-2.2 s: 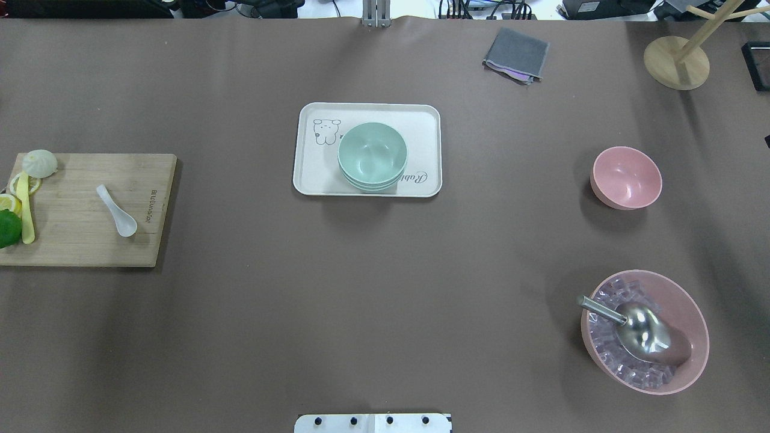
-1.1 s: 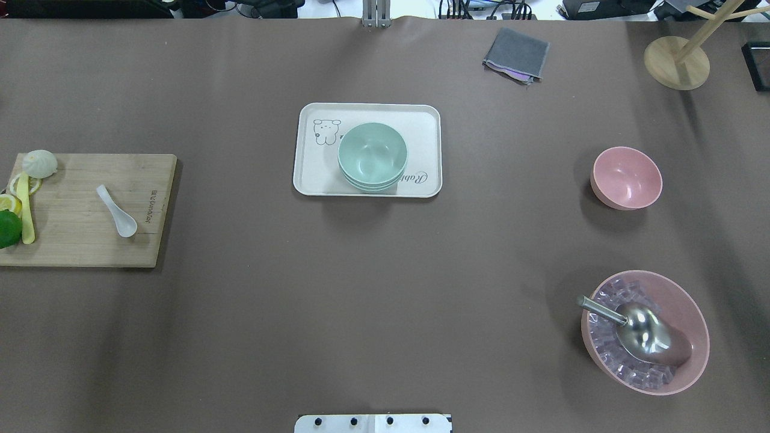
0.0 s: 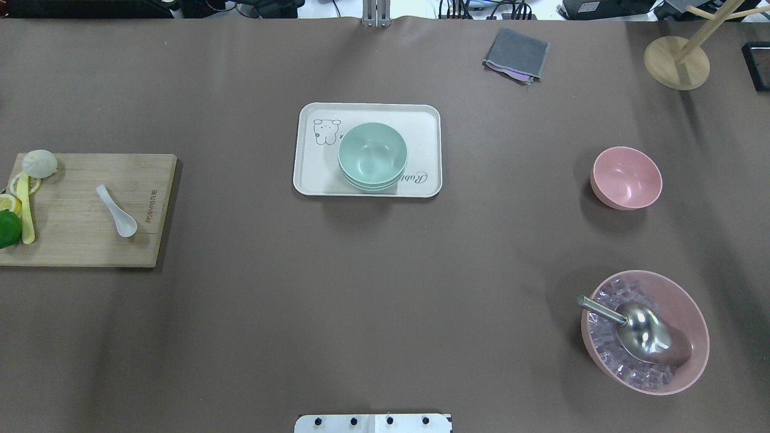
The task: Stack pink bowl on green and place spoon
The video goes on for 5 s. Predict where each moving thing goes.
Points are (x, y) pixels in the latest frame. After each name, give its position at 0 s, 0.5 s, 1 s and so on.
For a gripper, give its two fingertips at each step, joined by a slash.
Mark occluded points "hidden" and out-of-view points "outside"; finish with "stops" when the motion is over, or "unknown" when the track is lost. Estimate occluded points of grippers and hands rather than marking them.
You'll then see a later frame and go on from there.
small pink bowl: (626, 178) (626, 178) (626, 178) (624, 178) (600, 166) (528, 140) (427, 127) (369, 123) (366, 134) (374, 148) (375, 149)
robot's left gripper: outside outside outside outside outside outside (10, 175)/(60, 162) (36, 182)/(84, 168) (57, 194)/(104, 179) (85, 207)/(123, 191) (103, 207)/(128, 195)
robot's right gripper: outside (682, 175)/(724, 173) (634, 179)/(673, 179) (634, 182)/(657, 183) (640, 181)/(642, 181) (557, 149)/(560, 150) (449, 148)/(452, 149) (397, 145)/(399, 146) (390, 151)/(392, 153) (377, 143)/(402, 159) (370, 135)/(409, 161)

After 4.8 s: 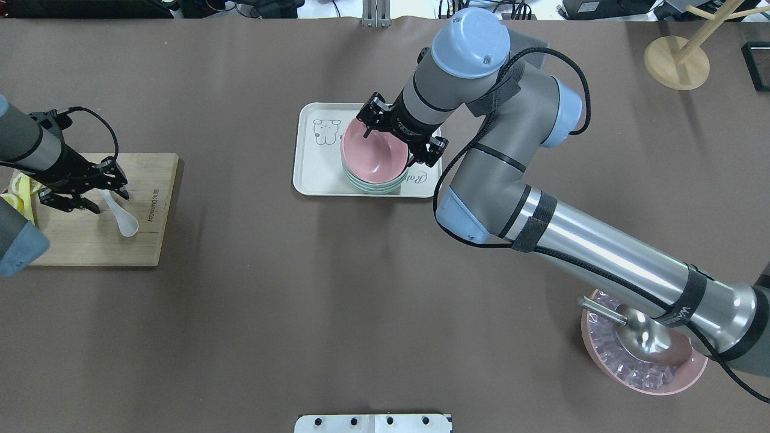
white ceramic spoon: (120, 214) (131, 221) (152, 211) (215, 178) (300, 155) (347, 145) (363, 139) (384, 142) (394, 160) stops
wooden cutting board: (88, 209) (104, 205) stops
robot's left gripper: (99, 209)/(126, 196) (122, 204)/(127, 202) (142, 196)/(145, 195) (204, 158)/(208, 156) (288, 133)/(291, 131) (340, 122)/(343, 120) (347, 117)/(351, 115) (332, 122)/(359, 104) (252, 119)/(293, 97) (83, 131)/(126, 124) outside
robot's right gripper: (370, 136)/(409, 161) (369, 135)/(408, 161) (375, 136)/(414, 162) (443, 134)/(483, 156) (524, 133)/(565, 149) (569, 142)/(610, 153) (573, 144)/(614, 154) (573, 143)/(614, 154) (592, 136)/(633, 146) (669, 142)/(711, 145) outside

